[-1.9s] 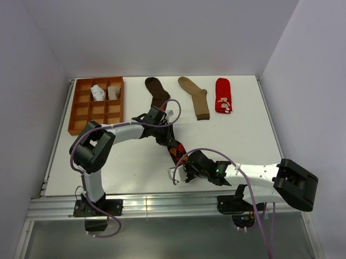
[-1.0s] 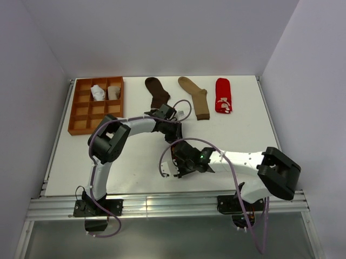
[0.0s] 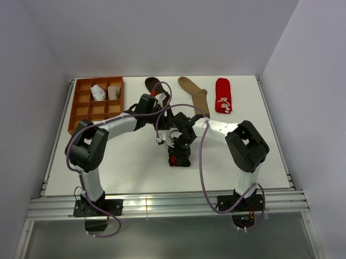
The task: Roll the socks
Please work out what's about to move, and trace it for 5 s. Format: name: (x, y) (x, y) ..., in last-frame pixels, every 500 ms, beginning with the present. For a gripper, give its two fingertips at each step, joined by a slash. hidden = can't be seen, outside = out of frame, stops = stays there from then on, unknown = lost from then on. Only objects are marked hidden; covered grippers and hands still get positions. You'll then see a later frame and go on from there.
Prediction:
black, red and orange argyle sock: (179, 155) (182, 161) (184, 163) (185, 163) (186, 163) (187, 163) (187, 163) (189, 163) (191, 163) stops
robot's left gripper: (170, 128)/(179, 126) (152, 133)/(159, 128) (162, 144)/(170, 146) (175, 154)/(183, 158) (178, 163)/(184, 167) (182, 164)/(185, 167) (182, 165)/(185, 168) (185, 167)/(185, 167) (188, 167)/(188, 167) (190, 166)/(190, 166) (190, 163)/(190, 163)
robot's right gripper: (179, 164)/(179, 162) (182, 170)/(182, 168) (184, 170)/(185, 170) (185, 169)/(186, 169) (185, 169)/(186, 169) (187, 169)/(188, 169) (187, 169)/(188, 169) (188, 168)/(190, 168) (189, 153)/(192, 151) (204, 145)/(207, 139) (202, 163)/(204, 150)

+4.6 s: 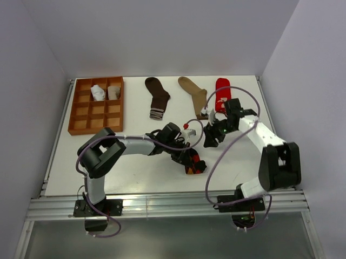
black, red and orange argyle sock: (194, 163) (193, 163) (192, 162) (191, 161) (188, 159) (187, 156) (186, 153) (187, 154) (188, 154) (189, 154) (191, 151)
robot's left gripper: (191, 166)/(191, 166) (189, 163)/(189, 163) (189, 162)/(189, 162) (189, 162)/(189, 162) (186, 160)/(186, 160) (169, 153)/(172, 152) (164, 149)/(170, 150) (176, 148)/(183, 152) (181, 154)/(186, 158) (185, 156)/(185, 156) (188, 152)/(188, 152)
robot's right gripper: (204, 146)/(208, 139) (202, 164)/(203, 151) (197, 168)/(197, 154) (196, 171)/(195, 158) (192, 164)/(192, 159) (189, 159)/(188, 155) (188, 157)/(188, 154) (189, 159)/(189, 157) (189, 159)/(189, 157) (189, 159)/(191, 156) (198, 147)/(201, 141)

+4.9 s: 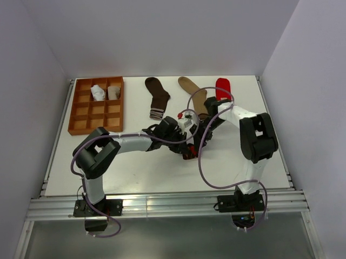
black, red and orange argyle sock: (190, 152) (193, 151) (193, 151) hidden hidden hidden (186, 150) (180, 149) (176, 149) (176, 149) (180, 148)
robot's left gripper: (188, 152)/(188, 152) (189, 152)/(189, 152) (192, 151)/(192, 151) (192, 151)/(192, 151) (192, 151)/(192, 151) (191, 151)/(191, 151) (186, 149)/(186, 149) (173, 147)/(178, 147) (154, 149)/(163, 146) (148, 143)/(157, 142) (167, 152)/(178, 160)
robot's right gripper: (195, 150)/(198, 145) (207, 150)/(211, 139) (201, 160)/(203, 146) (200, 159)/(201, 145) (199, 157)/(199, 143) (197, 154)/(197, 147) (193, 152)/(193, 146) (186, 152)/(185, 145) (179, 153)/(178, 147) (181, 153)/(180, 148) (182, 156)/(182, 152)

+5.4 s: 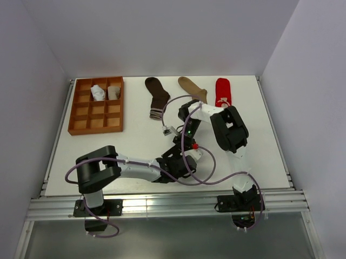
black, red and orange argyle sock: (183, 148) (187, 150) (191, 151) (193, 150) (196, 148) (196, 148) (191, 148) (187, 148) hidden (75, 91) (73, 87)
robot's left gripper: (171, 152)/(181, 163) (178, 153)/(185, 166) (185, 159)/(189, 169) (187, 162)/(190, 169) (189, 160)/(193, 166) (192, 160)/(196, 167) (192, 159)/(196, 165) (178, 147)/(183, 151) (121, 109)/(128, 107) (78, 97)/(84, 93) (77, 89)/(82, 87)
robot's right gripper: (186, 161)/(186, 159) (189, 165)/(190, 163) (193, 166)/(194, 165) (194, 166)/(194, 164) (195, 160)/(196, 157) (198, 148)/(200, 143) (210, 121)/(217, 114) (217, 120)/(226, 113) (217, 117)/(226, 110) (213, 115)/(221, 108) (209, 116)/(217, 110)

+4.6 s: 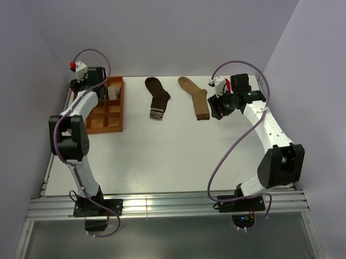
black, red and orange argyle sock: (75, 91) (72, 86) (73, 85) hidden hidden hidden hidden hidden (86, 97) stops
robot's left gripper: (78, 95)/(84, 91) (76, 91)/(81, 89) (75, 93)/(81, 92) (79, 99)/(85, 98) (80, 100)/(86, 99) (81, 102)/(87, 99) (82, 101)/(87, 98) (81, 101)/(88, 98) (82, 102)/(91, 98) (82, 97)/(92, 92) (78, 90)/(89, 85)
robot's right gripper: (213, 115)/(221, 109) (208, 116)/(216, 110) (205, 118)/(213, 111) (204, 119)/(211, 112) (203, 120)/(210, 113) (202, 120)/(209, 113) stops

